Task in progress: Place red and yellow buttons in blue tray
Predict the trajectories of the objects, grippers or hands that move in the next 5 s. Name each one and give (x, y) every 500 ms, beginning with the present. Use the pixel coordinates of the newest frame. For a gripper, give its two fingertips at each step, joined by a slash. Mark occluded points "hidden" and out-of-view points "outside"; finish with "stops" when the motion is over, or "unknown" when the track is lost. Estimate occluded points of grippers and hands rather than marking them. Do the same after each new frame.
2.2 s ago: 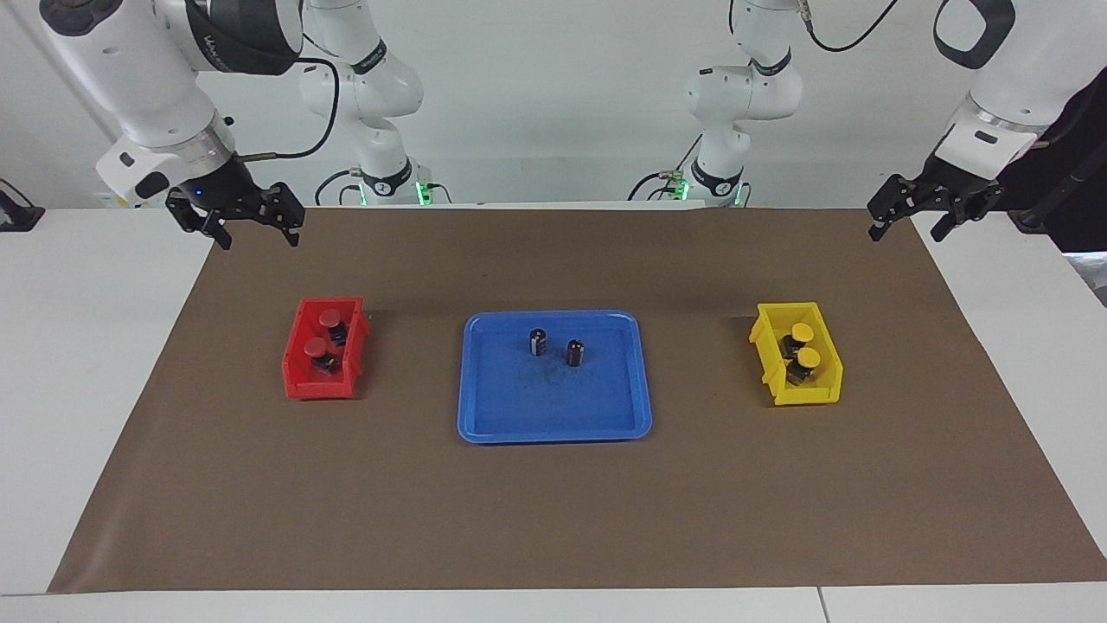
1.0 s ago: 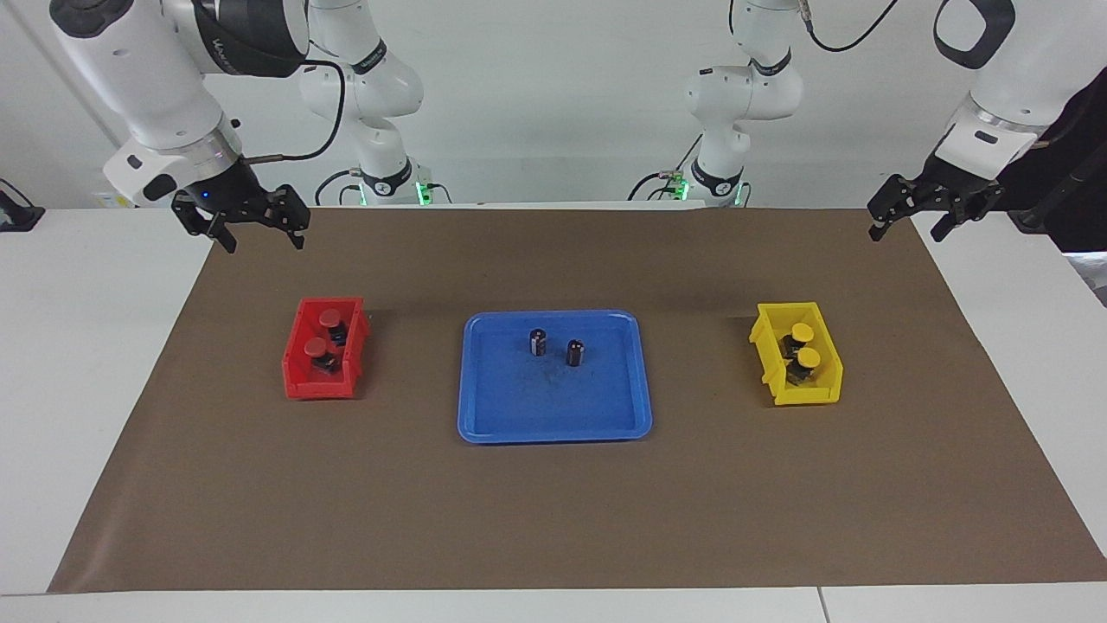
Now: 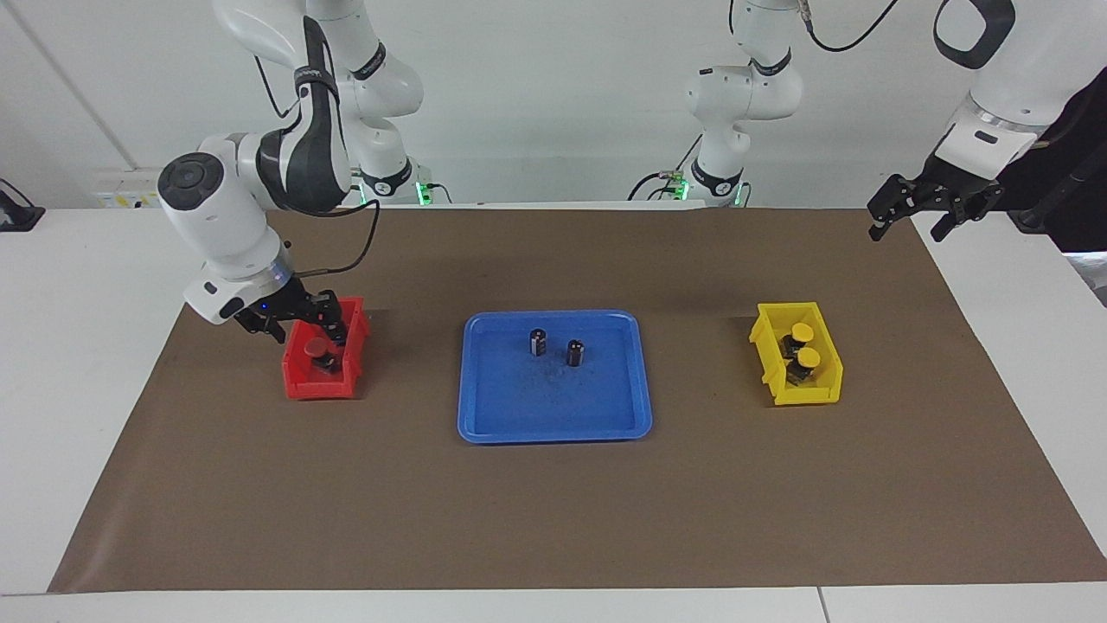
red push button: (320, 353) (320, 353) (320, 353) (320, 353) (319, 352) (314, 348) (330, 338) (434, 361) (541, 391) stops
robot's right gripper: (284, 339)/(330, 334) (297, 350)/(335, 344) (297, 356)/(334, 349) (297, 356)/(333, 349) (307, 355)/(330, 350) (304, 352)/(326, 347) (301, 333)/(327, 327) (460, 344)/(485, 343) (530, 388)/(553, 389) stops

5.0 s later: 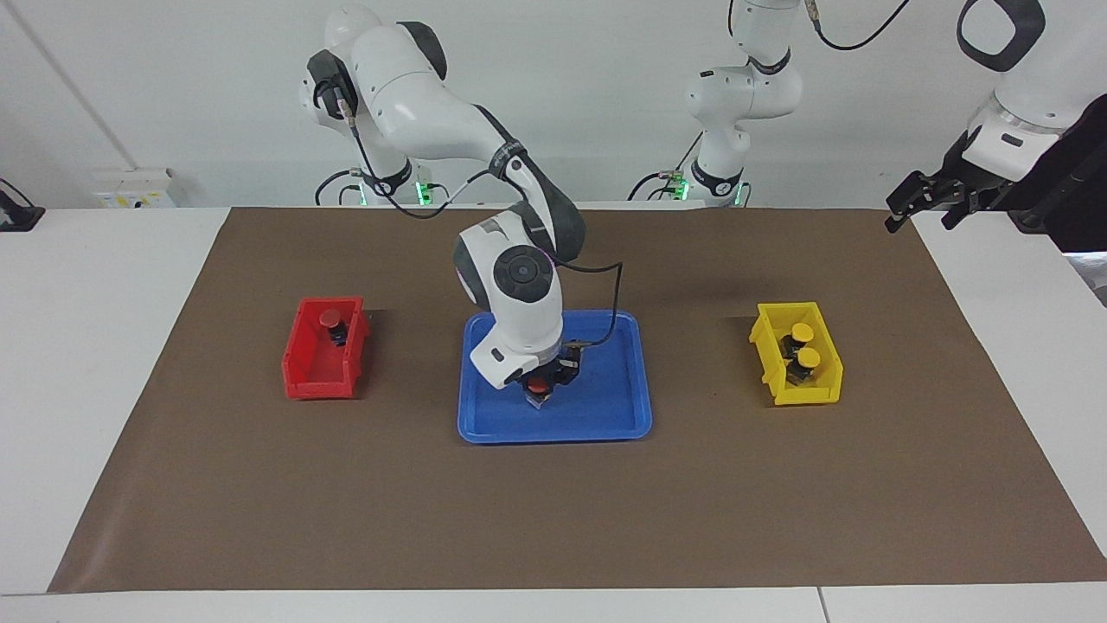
yellow push button: (797, 339) (797, 339) (797, 339) (797, 339) (797, 339) (797, 339) (797, 339) (797, 339) (805, 331) (819, 316) (715, 322)
robot's left gripper: (894, 228)/(946, 225) (890, 233)/(940, 226) (813, 298)/(857, 292) (786, 333)/(826, 328) (783, 332)/(823, 328) (779, 335)/(818, 331) (777, 335)/(816, 332) (781, 339)/(813, 336) (779, 339)/(802, 337) (804, 316)/(824, 314) (713, 313)/(734, 311)
robot's right gripper: (526, 387)/(548, 388) (503, 373)/(555, 376) (353, 328)/(410, 322) (296, 326)/(340, 316) (302, 327)/(343, 315) (303, 326)/(341, 316) (308, 325)/(341, 316) (310, 325)/(342, 316) stops

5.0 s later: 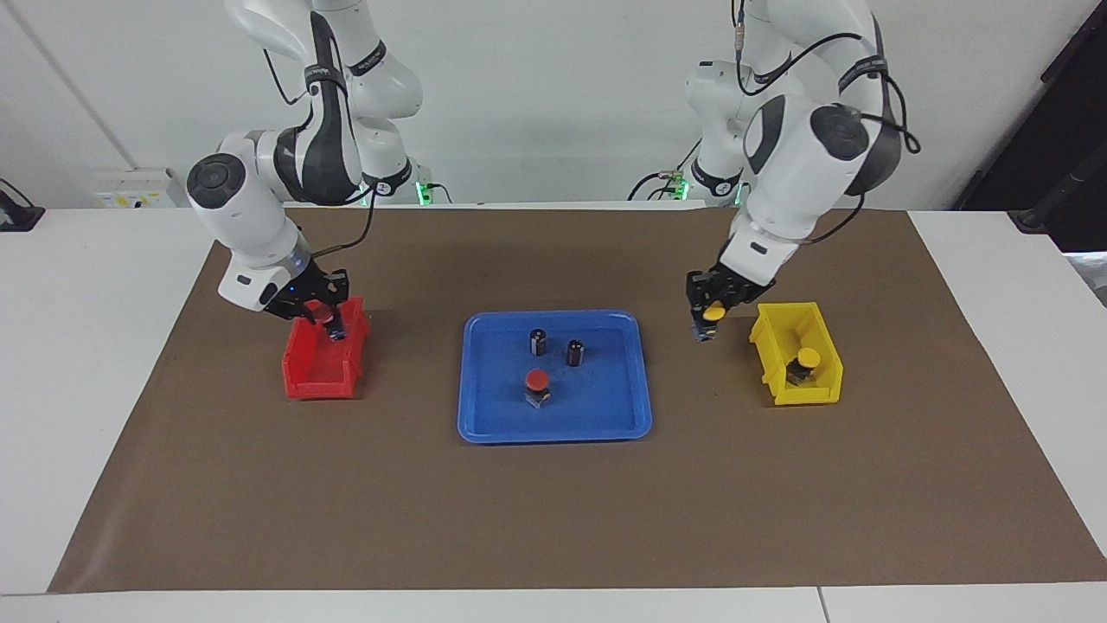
red push button: (329, 322) (345, 325) (378, 331) (416, 336) (443, 348) (477, 372) (491, 387) stops
yellow push button: (709, 322) (635, 361) (592, 391) (585, 391) stops
robot's left gripper: (703, 315)/(724, 313) (596, 361)/(617, 359) (579, 391)/(599, 388) (568, 388)/(589, 386) (562, 389)/(596, 385) (649, 352)/(696, 339) (820, 296)/(871, 293) (849, 271)/(901, 271) (807, 335)/(856, 333) (786, 353)/(831, 350) (792, 354)/(826, 352)
robot's right gripper: (315, 321)/(337, 314) (303, 322)/(327, 315) (369, 327)/(394, 322) (405, 333)/(430, 329) (424, 343)/(448, 341) (470, 366)/(493, 366) (485, 379)/(508, 378) (481, 385)/(503, 384) (477, 386)/(504, 385) (460, 380)/(511, 379) (335, 295)/(395, 298)

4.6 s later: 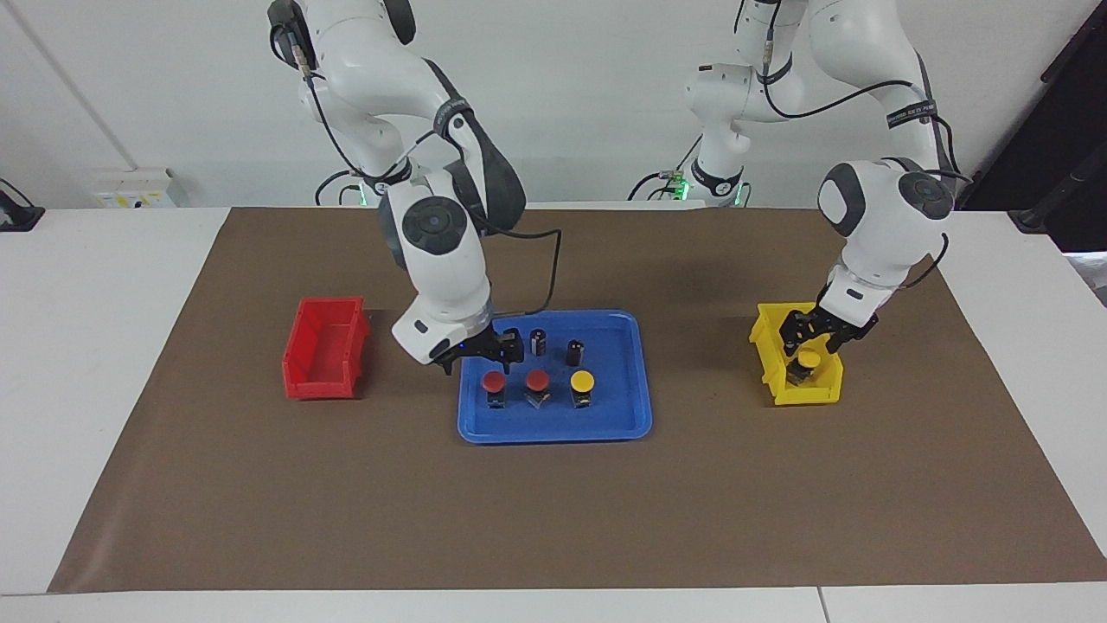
yellow push button: (803, 365) (803, 365) (803, 365) (805, 360) (785, 344) (669, 361) (624, 388) (617, 398) stops
robot's left gripper: (789, 354)/(830, 351) (792, 354)/(825, 352) (790, 357)/(821, 355) (794, 359)/(814, 357) (796, 325)/(817, 322) (648, 355)/(668, 350) (608, 384)/(628, 378) (604, 394)/(624, 389) (605, 394)/(624, 388) (627, 377)/(671, 360) (799, 322)/(844, 305)
robot's right gripper: (450, 371)/(503, 370) (305, 271)/(367, 275) (238, 200)/(302, 204) (241, 204)/(304, 205) (222, 206)/(286, 207) (213, 211)/(279, 211) (212, 211)/(277, 211) (214, 214)/(278, 214) stops

